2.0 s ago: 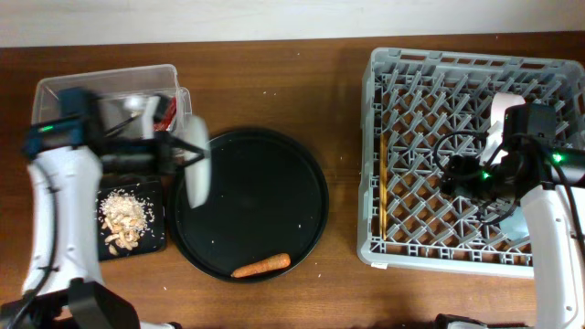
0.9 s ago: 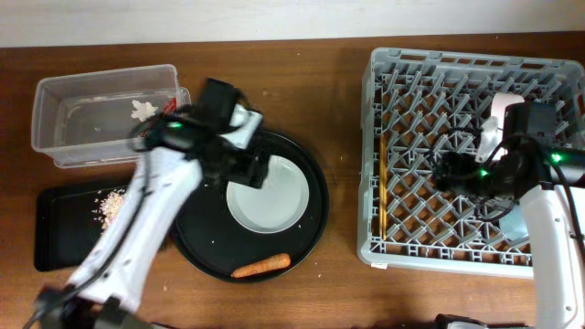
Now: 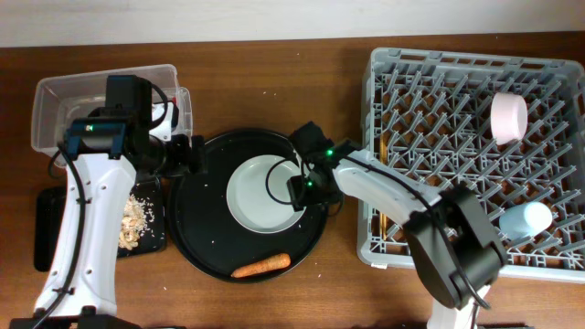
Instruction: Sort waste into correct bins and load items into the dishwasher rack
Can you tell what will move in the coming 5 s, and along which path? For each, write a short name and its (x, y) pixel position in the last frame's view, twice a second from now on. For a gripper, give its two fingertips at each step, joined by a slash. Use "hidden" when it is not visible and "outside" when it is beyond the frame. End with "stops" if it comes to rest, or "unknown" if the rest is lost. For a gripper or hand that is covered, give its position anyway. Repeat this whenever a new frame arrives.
pale round plate: (268, 194) (277, 179) (372, 117) (481, 73) hidden hidden (417, 130) stops
orange carrot: (261, 266) (261, 266) (261, 266) (261, 266) (261, 266) (261, 266) (261, 266) (261, 266) (261, 266) (246, 245) (238, 236)
robot's left gripper: (159, 169)/(206, 161) (159, 169)/(206, 161) (159, 169)/(206, 161) (159, 168)/(206, 161) (159, 168)/(206, 161) (159, 169)/(206, 161) (219, 203)/(261, 214) (241, 252)/(278, 272) (242, 255)/(280, 273) (237, 224)/(277, 236) (234, 227)/(274, 238)
robot's right gripper: (292, 203)/(315, 198) (301, 198)/(301, 198) (439, 100)/(439, 101) (485, 112)/(486, 112) (414, 133)/(439, 130) (442, 127)/(497, 139) (463, 158)/(513, 180) stops

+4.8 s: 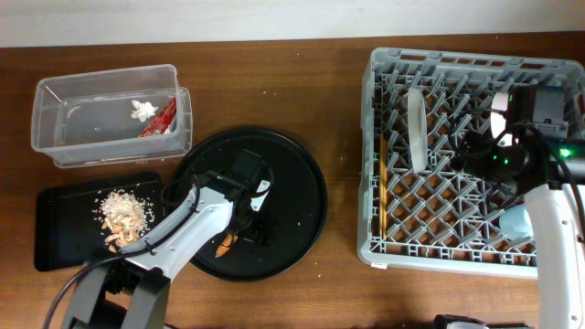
orange carrot: (235, 234) (243, 240) (248, 243) (247, 231) (168, 213) (102, 203) (86, 207) (93, 218) (97, 224) stops
robot's left gripper: (233, 227)/(273, 238) (243, 233)/(263, 238) (249, 235)/(258, 237) (248, 233)/(256, 235) (172, 178)/(181, 176) (79, 197)/(87, 191) (72, 200)/(80, 193) (78, 210)/(85, 204) (91, 225)/(100, 218) (81, 220)/(103, 199) (180, 174)/(223, 175)
robot's right gripper: (462, 158)/(512, 180) (462, 158)/(512, 180) (462, 158)/(512, 180) (462, 158)/(512, 180) (462, 159)/(512, 181) (462, 159)/(512, 181) (462, 159)/(512, 181) (462, 159)/(512, 181) (462, 159)/(512, 181) (462, 159)/(512, 180) (415, 155)/(458, 158)

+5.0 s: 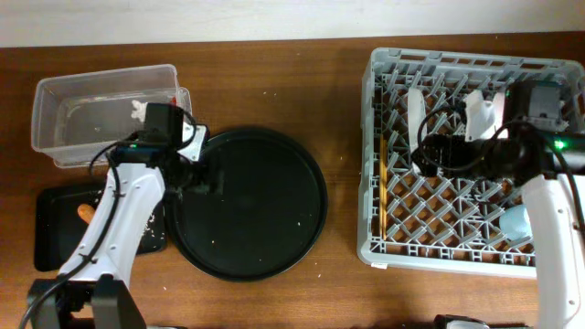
robot's left gripper: (182, 178)/(224, 180) (160, 199)/(207, 198) (142, 209)/(197, 213) (142, 209)/(197, 213) (142, 209)/(197, 213) (143, 210)/(197, 213) (143, 210)/(197, 213) (143, 210)/(197, 213) (143, 210)/(197, 213) (151, 213)/(203, 217) (158, 200)/(209, 207)
robot's right gripper: (413, 157)/(456, 160) (415, 176)/(458, 176) (441, 216)/(500, 210) (440, 216)/(498, 211) (434, 222)/(489, 216) (400, 207)/(451, 191) (390, 208)/(436, 194) stops

